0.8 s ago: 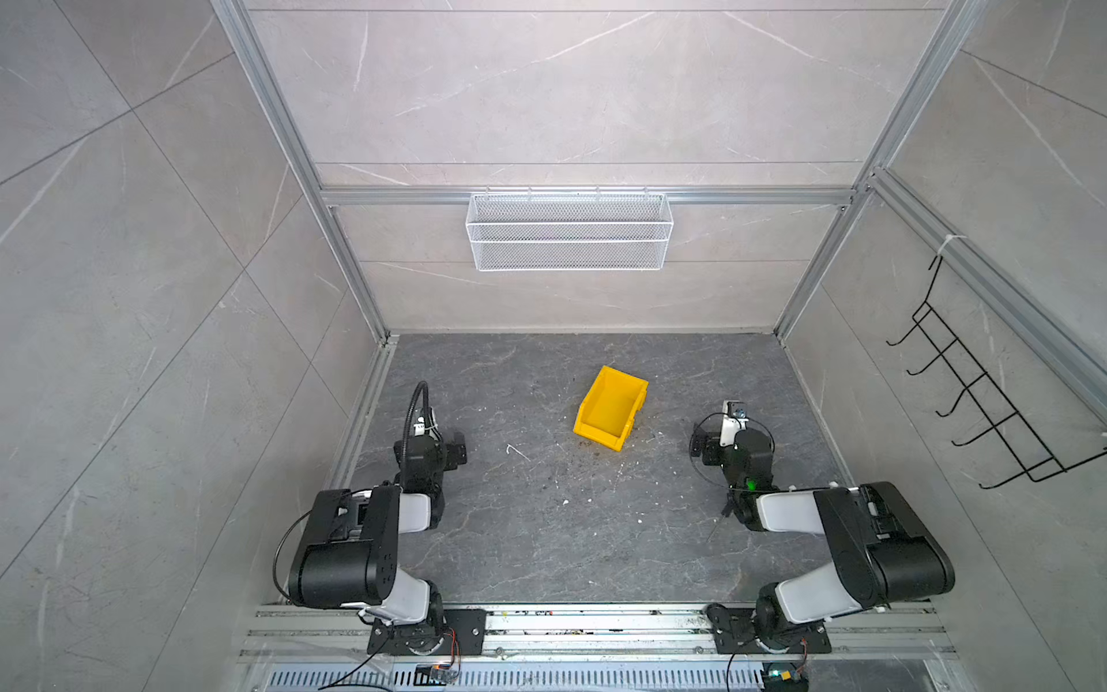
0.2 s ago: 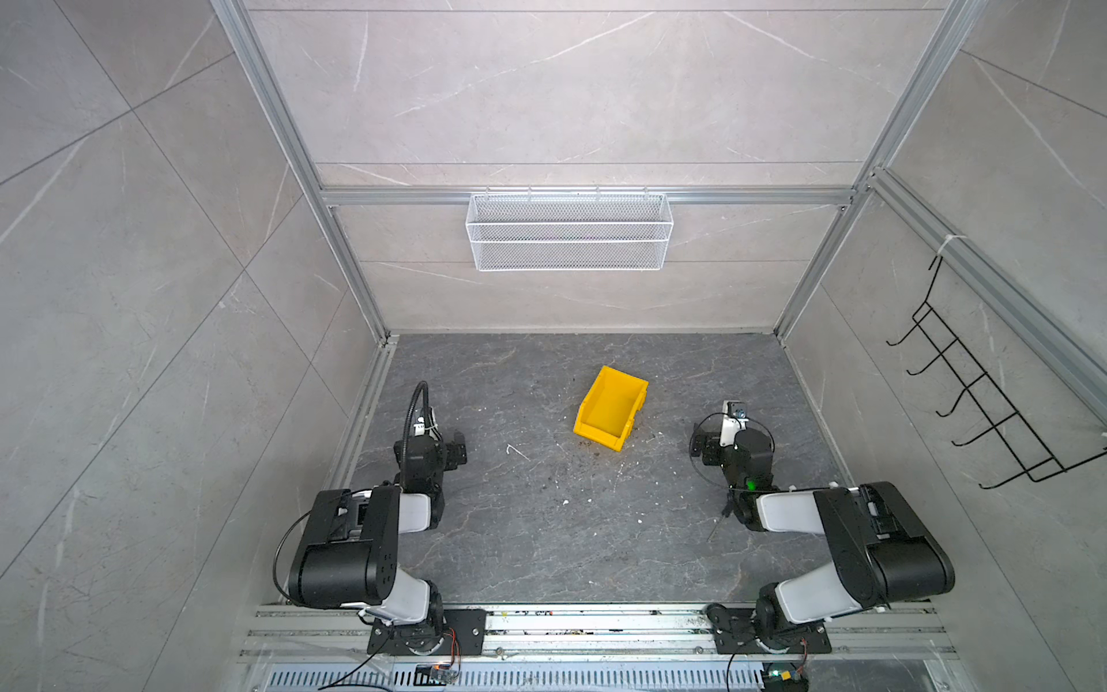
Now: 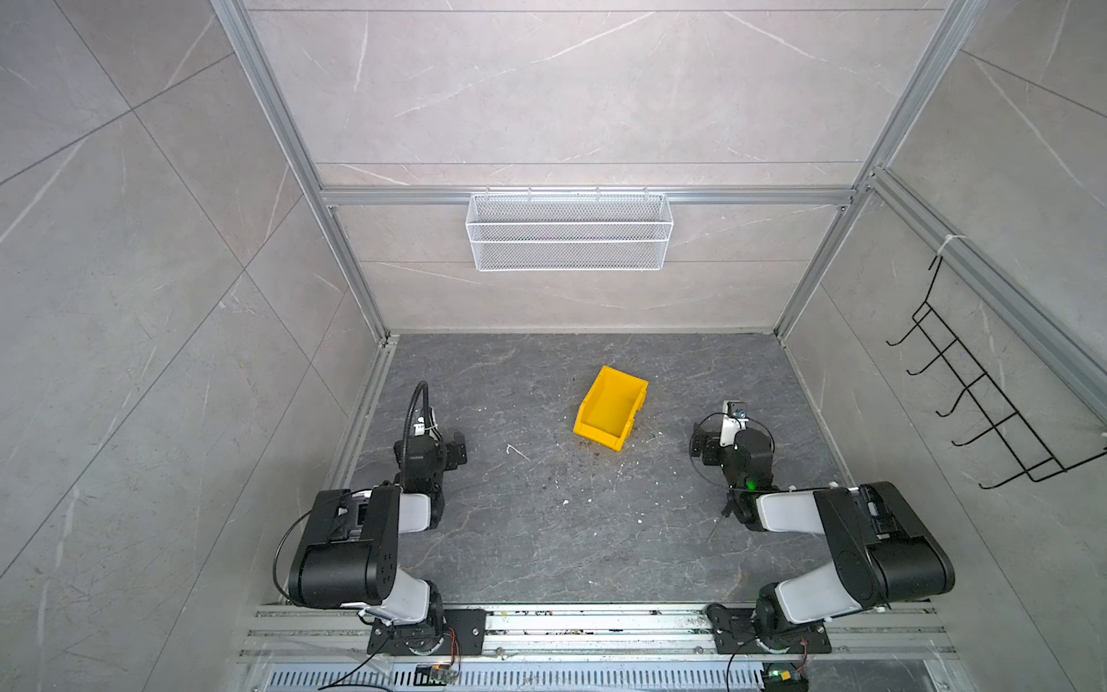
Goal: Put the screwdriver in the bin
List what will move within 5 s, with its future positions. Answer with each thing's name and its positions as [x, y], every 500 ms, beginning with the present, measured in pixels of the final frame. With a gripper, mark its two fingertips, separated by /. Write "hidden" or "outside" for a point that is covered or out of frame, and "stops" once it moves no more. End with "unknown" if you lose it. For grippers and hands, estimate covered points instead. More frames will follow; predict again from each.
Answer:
black-handled screwdriver: [728, 507] [728, 507] [728, 507] [728, 507] [728, 507] [728, 507] [728, 507] [728, 503] [726, 489] [687, 451] [638, 414]
left gripper: [422, 427]/[431, 427] [426, 431]/[436, 431] [503, 429]/[517, 449] [577, 445]/[590, 481] [625, 475]/[627, 512] [634, 483]/[635, 519] [637, 486]/[638, 522] [636, 485]/[637, 522] [623, 476]/[626, 513] [579, 451]/[590, 489] [556, 452]/[573, 488]
right gripper: [726, 420]/[737, 420] [728, 419]/[740, 419] [757, 431]/[781, 429] [775, 451]/[808, 450] [736, 484]/[765, 490] [725, 492]/[752, 499] [723, 497]/[743, 503] [726, 492]/[739, 497] [724, 479]/[736, 484] [686, 441]/[698, 445] [635, 404]/[647, 407]

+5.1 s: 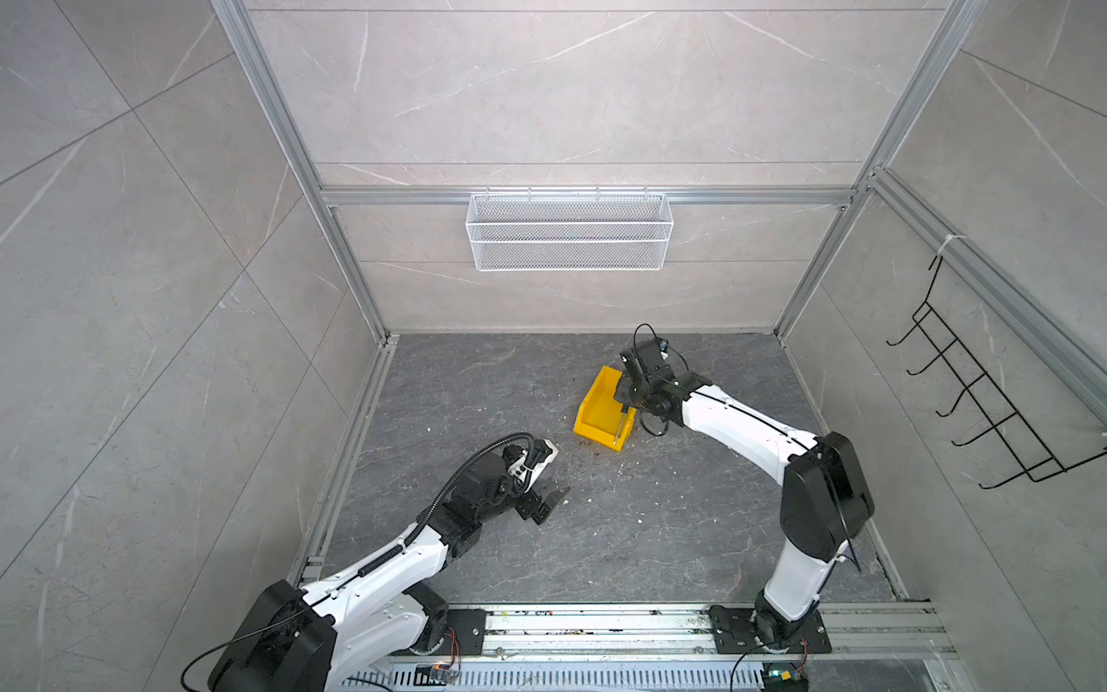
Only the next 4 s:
left gripper: [552, 453]/[569, 490] [552, 453]/[569, 491] [552, 453]/[569, 491] [552, 453]/[569, 491] [526, 443]/[546, 475] [465, 435]/[481, 446] [430, 431]/[443, 432] [417, 429]/[427, 429] [417, 429]/[427, 429]
right gripper: [621, 394]/[633, 398] [612, 388]/[624, 391] [607, 389]/[617, 393] [600, 388]/[624, 393] [641, 388]/[666, 394] [705, 410]/[724, 411] [726, 420]/[740, 420] stops

